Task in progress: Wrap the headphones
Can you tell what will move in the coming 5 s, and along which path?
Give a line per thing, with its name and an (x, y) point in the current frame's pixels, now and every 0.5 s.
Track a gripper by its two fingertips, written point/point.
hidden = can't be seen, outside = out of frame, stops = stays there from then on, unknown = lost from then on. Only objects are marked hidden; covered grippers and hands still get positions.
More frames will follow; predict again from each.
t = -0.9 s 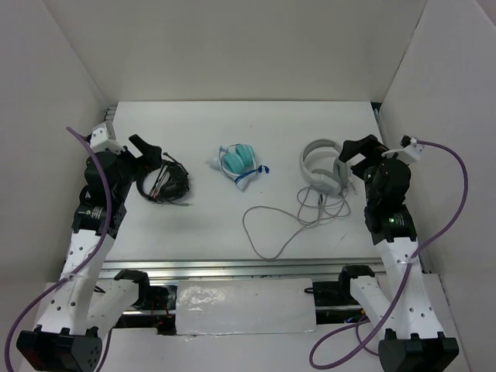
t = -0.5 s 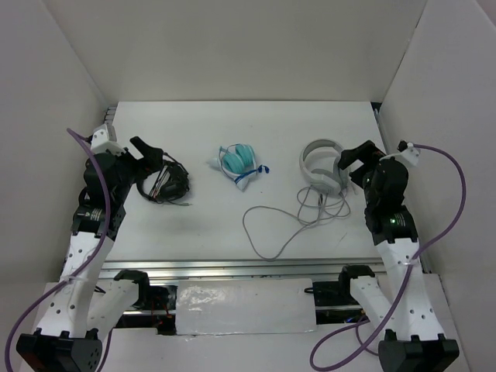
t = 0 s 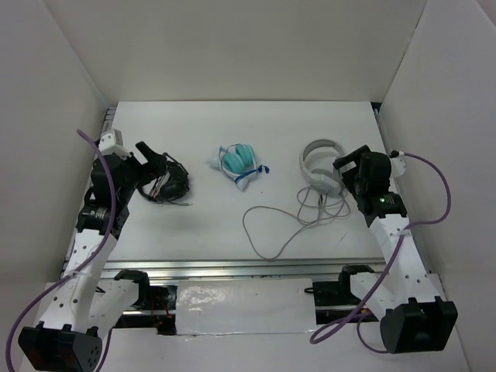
white over-ear headphones with cable: (324, 167) (324, 167) (324, 166) (322, 165) (306, 165) (294, 168) (286, 179) (278, 190) (273, 194) (273, 199) (271, 201)
robot's left gripper: (141, 166)/(164, 156) (140, 167)/(163, 157) (141, 168)/(164, 158) (142, 168)/(165, 158) (159, 166)/(181, 159) (229, 169)/(250, 171) (244, 189)/(268, 188) (242, 193)/(266, 189) (234, 202)/(257, 198) (230, 214)/(252, 209) (236, 211)/(249, 209)
robot's right gripper: (338, 161)/(352, 183) (323, 171)/(333, 194) (319, 169)/(328, 192) (328, 176)/(335, 191) (330, 178)/(338, 187) (306, 172)/(314, 177) (299, 188)/(307, 193) (290, 200)/(299, 205) (277, 192)/(298, 204) (279, 188)/(299, 203) (296, 188)/(316, 207)

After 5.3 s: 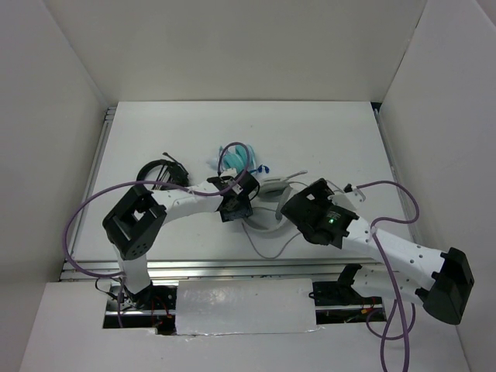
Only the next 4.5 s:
white over-ear headphones with cable: (270, 202) (270, 194) (260, 162) (228, 100) (194, 58) (157, 43) (93, 44) (129, 70) (181, 106) (220, 157)
robot's left gripper: (232, 219)/(247, 215) (242, 219)/(242, 219) (231, 174)/(231, 174) (191, 110)/(191, 110) (154, 65)/(154, 65) (125, 54)/(125, 54) (66, 67)/(66, 67) (82, 90)/(82, 90) (167, 121)/(167, 121) (191, 155)/(191, 155)
robot's right gripper: (307, 189)/(325, 210) (315, 194)/(332, 216) (301, 183)/(325, 196) (285, 182)/(311, 179) (263, 192)/(284, 181) (265, 186)/(266, 186) (297, 179)/(297, 179) (277, 185)/(277, 185) (247, 168)/(247, 168) (269, 146)/(269, 146)

